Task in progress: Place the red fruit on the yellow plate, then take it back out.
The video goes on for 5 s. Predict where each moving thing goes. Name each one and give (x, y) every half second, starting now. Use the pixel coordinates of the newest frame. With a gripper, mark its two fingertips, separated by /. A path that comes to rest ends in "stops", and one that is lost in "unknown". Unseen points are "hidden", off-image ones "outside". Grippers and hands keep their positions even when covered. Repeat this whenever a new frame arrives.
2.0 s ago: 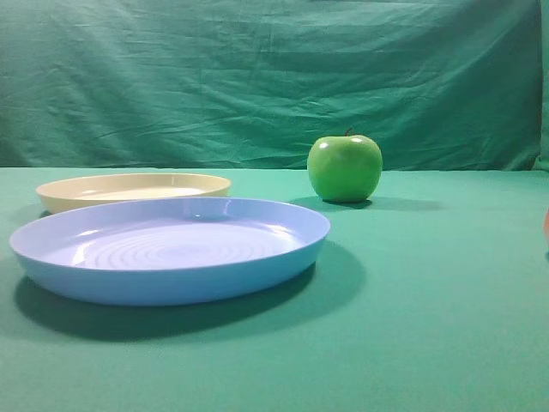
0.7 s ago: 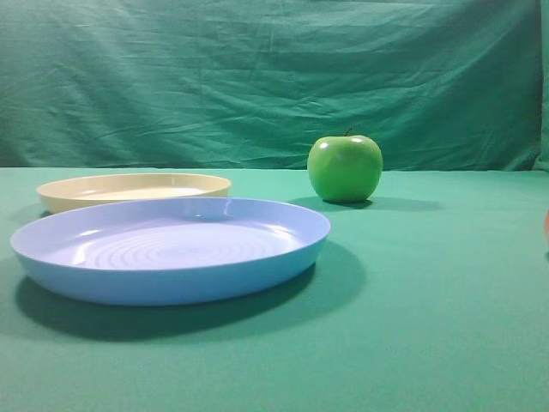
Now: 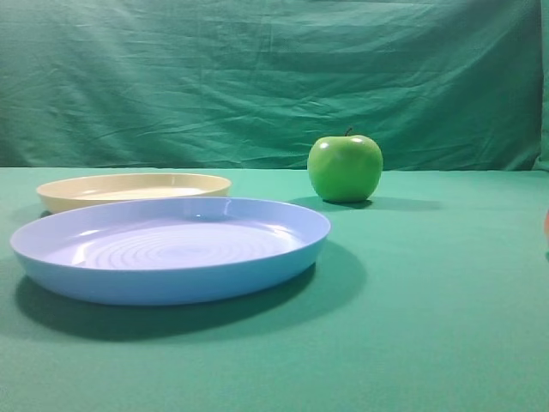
red fruit: (547, 224) (547, 224) (547, 224) (547, 224) (547, 224) hidden (547, 215) (382, 44) (208, 65) (146, 137) (134, 159)
black robot gripper: outside outside outside outside outside (547, 258)/(547, 236) (547, 236)/(547, 218) (355, 64)/(391, 45) (187, 78)/(220, 61) (132, 135)/(168, 121) (151, 91)/(193, 85)

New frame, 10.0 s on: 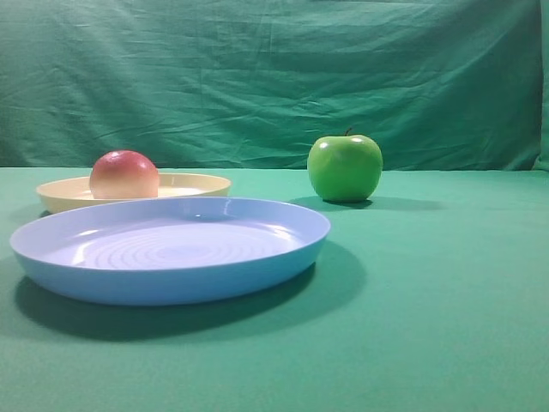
red fruit: (124, 177) (124, 177) (124, 177) (124, 177) (124, 177) (124, 177) (124, 177) (124, 177) (124, 177) (127, 174) (180, 114)
black robot gripper: outside outside outside outside outside (146, 33)/(158, 39) (114, 74)/(138, 82) (97, 145)/(168, 145) (96, 174)/(157, 172) (114, 174)/(144, 171) (166, 108)/(197, 101)

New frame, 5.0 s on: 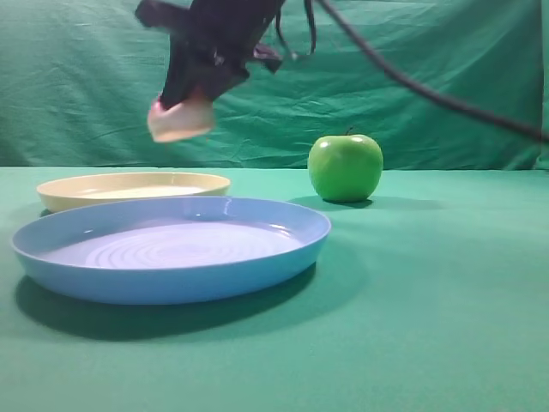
red fruit: (180, 114) (280, 4) (407, 102) (534, 201) hidden hidden hidden hidden hidden hidden hidden
black robot gripper: (166, 108)/(197, 101) outside outside (546, 200)/(547, 202) (532, 180)/(547, 176) outside outside outside outside outside outside

